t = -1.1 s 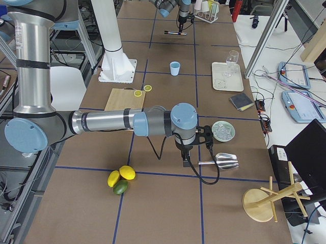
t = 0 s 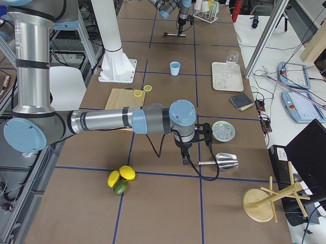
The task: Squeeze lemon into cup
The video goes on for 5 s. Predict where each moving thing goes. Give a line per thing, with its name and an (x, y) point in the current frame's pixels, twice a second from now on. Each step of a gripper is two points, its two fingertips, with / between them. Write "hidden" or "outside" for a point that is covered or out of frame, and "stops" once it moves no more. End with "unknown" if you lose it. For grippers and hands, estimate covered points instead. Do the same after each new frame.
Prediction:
robot's left gripper: (179, 33)/(179, 36) (180, 30)/(179, 36) (186, 21)/(186, 27) (192, 7)/(191, 13) outside/(188, 2) outside stops
robot's right gripper: (184, 143)/(186, 161) (183, 144)/(185, 162) (180, 148)/(181, 167) (177, 154)/(177, 172) stops

